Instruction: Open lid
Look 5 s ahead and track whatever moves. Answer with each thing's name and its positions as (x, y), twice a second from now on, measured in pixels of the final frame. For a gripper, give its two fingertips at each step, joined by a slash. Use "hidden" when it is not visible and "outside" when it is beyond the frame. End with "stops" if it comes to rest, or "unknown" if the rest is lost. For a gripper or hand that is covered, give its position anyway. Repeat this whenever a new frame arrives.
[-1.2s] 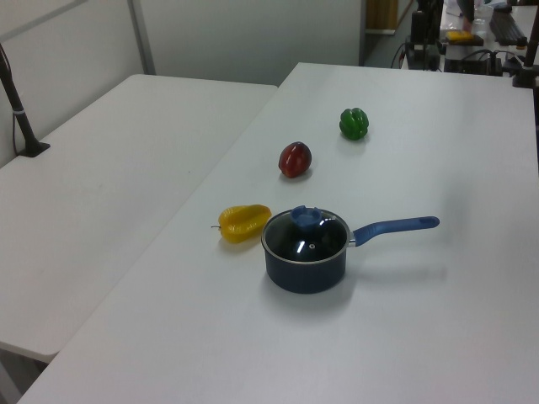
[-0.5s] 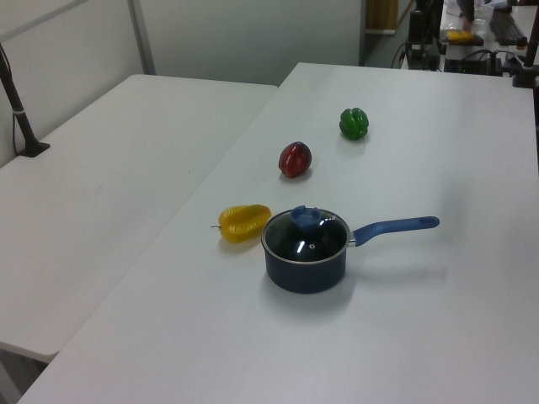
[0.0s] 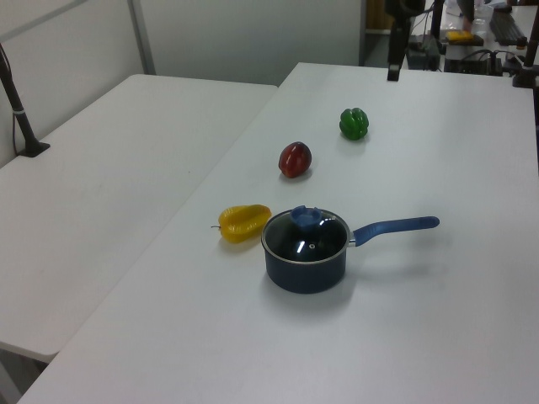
gripper: (396, 64)/(392, 82) (361, 115)/(365, 136) (330, 160)/(329, 181) (322, 193)/(315, 216) (318, 194)/(311, 220) (314, 196)/(306, 223) (310, 194)/(303, 221) (310, 201)/(304, 228) (310, 207)/(303, 231) stops

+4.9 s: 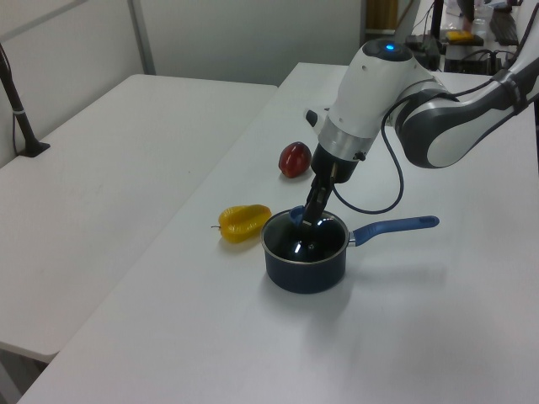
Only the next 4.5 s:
glass lid with blue knob: (305, 236) (304, 231) (311, 207) (333, 156) (362, 157) (357, 171) stops
gripper: (308, 211)/(303, 228) (308, 208)/(302, 226) (313, 184)/(306, 200) (340, 133)/(329, 145) (369, 139)/(358, 150) (364, 153)/(354, 164) (363, 153)/(349, 167) (360, 128)/(342, 145) (382, 85)/(365, 104) (430, 55)/(419, 72)

